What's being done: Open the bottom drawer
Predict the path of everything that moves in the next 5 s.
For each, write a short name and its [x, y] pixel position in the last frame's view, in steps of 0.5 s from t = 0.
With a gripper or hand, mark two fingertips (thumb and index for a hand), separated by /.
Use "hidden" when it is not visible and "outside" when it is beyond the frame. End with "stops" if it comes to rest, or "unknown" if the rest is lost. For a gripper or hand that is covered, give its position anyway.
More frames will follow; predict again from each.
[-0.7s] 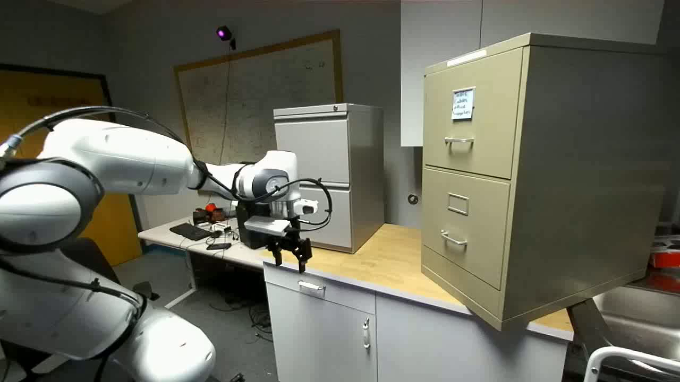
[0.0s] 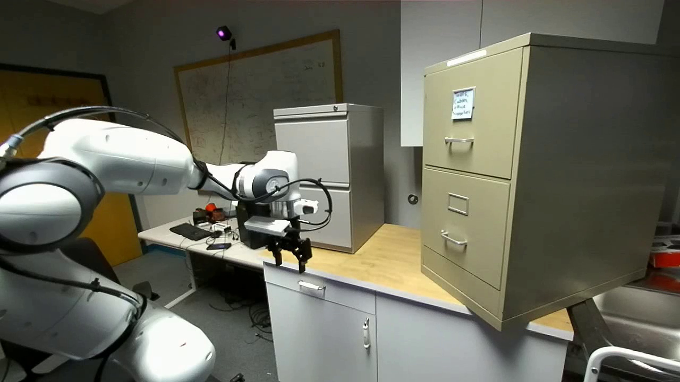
human hand: outside outside outside [5, 333]/[10, 336] [34, 350]/[55, 345] [51, 360]/[69, 357] outside outside outside outside outside
gripper: [302, 272]/[280, 265] [302, 272]/[280, 266] [311, 266]/[289, 262] [341, 238]/[319, 241] [373, 216]/[352, 225] [401, 212]/[381, 222] [426, 218]/[405, 231] [437, 224]/[416, 238] [445, 227]/[425, 241] [451, 233]/[430, 246] [452, 240]/[431, 252]

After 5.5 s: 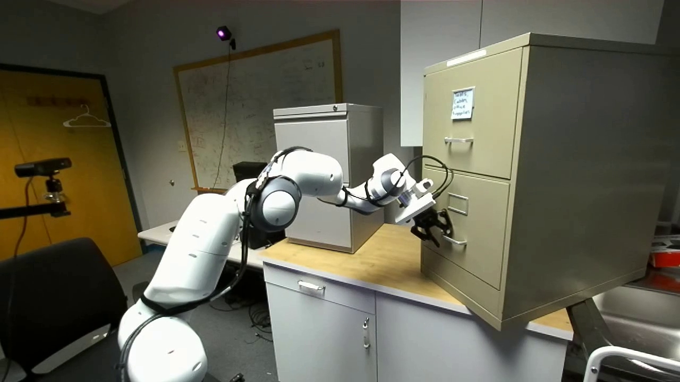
beige filing cabinet drawer: [463, 226] [463, 226] [462, 227] [458, 229] [453, 232] [445, 236] [436, 239] [426, 243] [420, 244] stops
gripper: [452, 240]/[440, 246] [450, 240]/[445, 243] [447, 240]/[443, 243] [439, 242]/[434, 245] [426, 245]/[422, 248] [410, 249]/[406, 251] [392, 253]/[387, 255] [368, 259]/[355, 264] [360, 260]/[335, 269] [360, 259]/[336, 268] [360, 257]/[339, 264]

